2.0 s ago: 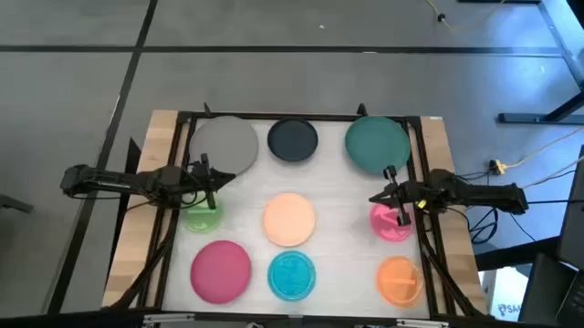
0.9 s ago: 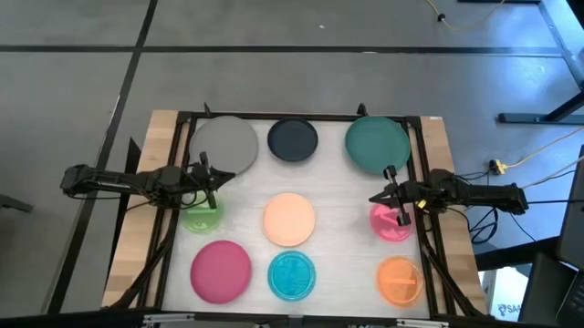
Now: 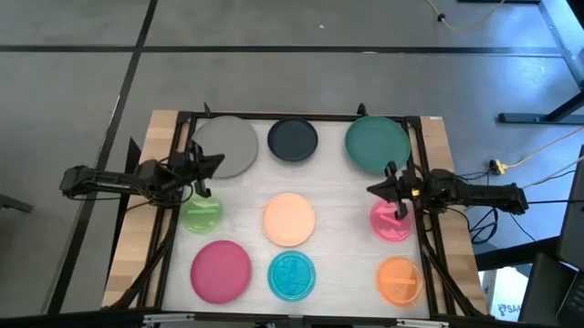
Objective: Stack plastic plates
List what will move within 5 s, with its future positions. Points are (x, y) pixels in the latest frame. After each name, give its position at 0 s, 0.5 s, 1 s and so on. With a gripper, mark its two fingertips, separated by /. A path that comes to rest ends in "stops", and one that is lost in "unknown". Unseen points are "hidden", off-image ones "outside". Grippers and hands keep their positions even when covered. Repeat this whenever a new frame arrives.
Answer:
large dark teal plate: (377, 146) (377, 146) (377, 146) (377, 146) (377, 146) (377, 146) (377, 146) (377, 146) (377, 147) (363, 140) (359, 145)
robot's left gripper: (224, 156)/(224, 157) (236, 150)/(236, 151) (276, 158)/(276, 158) (313, 169)/(313, 169) (346, 163)/(346, 164) (360, 152)/(361, 162) (361, 157)/(360, 168) (356, 156)/(355, 166) (353, 159)/(351, 168) (353, 166)/(352, 168) (355, 175)/(355, 175)
robot's right gripper: (367, 188)/(367, 188) (368, 180)/(368, 180) (368, 174)/(368, 173) (367, 172)/(367, 172) (373, 168)/(373, 168) (377, 163)/(377, 163) (373, 165)/(373, 165) stops

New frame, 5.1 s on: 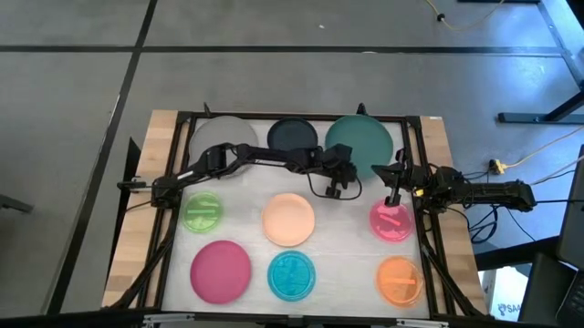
large dark teal plate: (359, 147) (334, 127) (271, 114) (225, 124) (218, 138) (219, 142) (220, 143) stops
robot's left gripper: (354, 174)/(354, 175) (333, 157)/(333, 158) (280, 146)/(280, 146) (243, 149)/(244, 149) (239, 157)/(239, 158) (238, 160)/(238, 160) (239, 160)/(240, 161) (244, 156)/(248, 161) (260, 157)/(262, 163) (277, 169)/(279, 176) (285, 172)/(285, 179)

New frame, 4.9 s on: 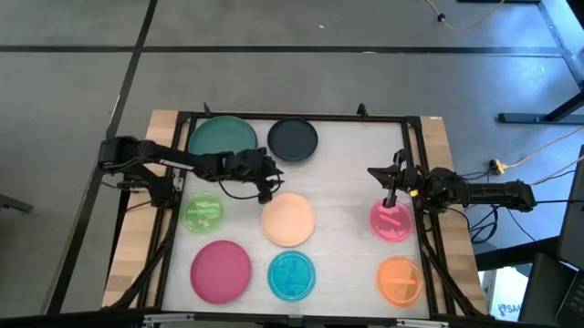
black plate: (293, 139) (293, 139) (293, 139) (293, 139) (290, 139) (278, 138) (255, 134) (231, 142) (224, 149) stops
robot's left gripper: (284, 173)/(285, 181) (288, 161)/(289, 168) (293, 156)/(294, 163) (291, 159)/(291, 164) (291, 161)/(291, 162) (292, 155)/(292, 156) (264, 154)/(264, 155) (244, 161)/(245, 162) (238, 164)/(238, 165) (239, 164)/(240, 167) (255, 174)/(256, 179)

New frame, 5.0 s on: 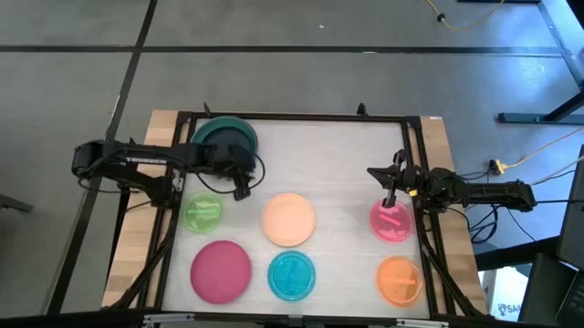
magenta plate: (221, 272) (221, 272) (221, 272) (220, 273) (219, 274) (229, 259) (235, 236) (230, 182) (225, 140) (222, 144) (222, 147)
robot's left gripper: (255, 174)/(256, 179) (251, 218)/(250, 223) (242, 242)/(240, 248) (239, 242)/(238, 248) (237, 245)/(235, 250) (237, 245)/(237, 245) (236, 207)/(236, 207) (218, 143)/(219, 143) (202, 126)/(203, 126) stops

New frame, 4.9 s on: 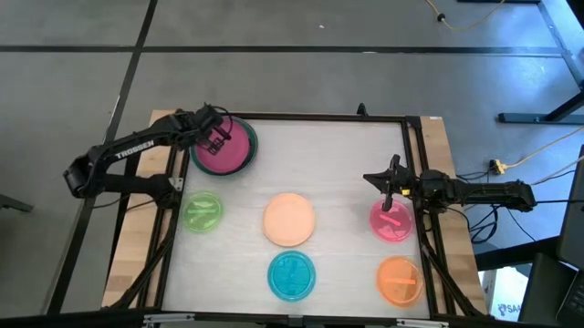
peach plate: (288, 220) (288, 220) (288, 220) (288, 220) (288, 220) (287, 221) (286, 222) (280, 214) (259, 184) (229, 147) (223, 145)
robot's left gripper: (203, 130)/(204, 131) (201, 127)/(207, 131) (253, 153)/(257, 158) (270, 184)/(273, 190) (276, 190)/(279, 196) (277, 197)/(279, 202) (278, 199)/(278, 200) (276, 193)/(276, 193) (247, 156)/(247, 157) (209, 127)/(209, 128) (201, 129)/(201, 129)

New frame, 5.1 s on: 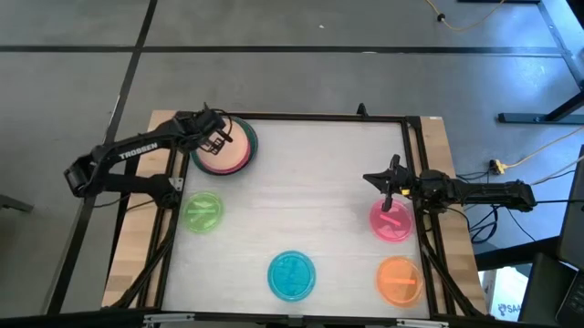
translucent lime green plate: (203, 212) (203, 212) (203, 212) (203, 212) (203, 212) (203, 212) (202, 212) (202, 212) (205, 208) (219, 202) (234, 177)
robot's left gripper: (202, 129)/(202, 130) (203, 131)/(207, 134) (233, 150)/(237, 155) (243, 190)/(245, 196) (233, 204)/(237, 210) (222, 211)/(226, 217) (221, 213)/(224, 218) (217, 214)/(220, 219) (216, 218)/(216, 219) (226, 227)/(226, 227) (235, 199)/(235, 199)

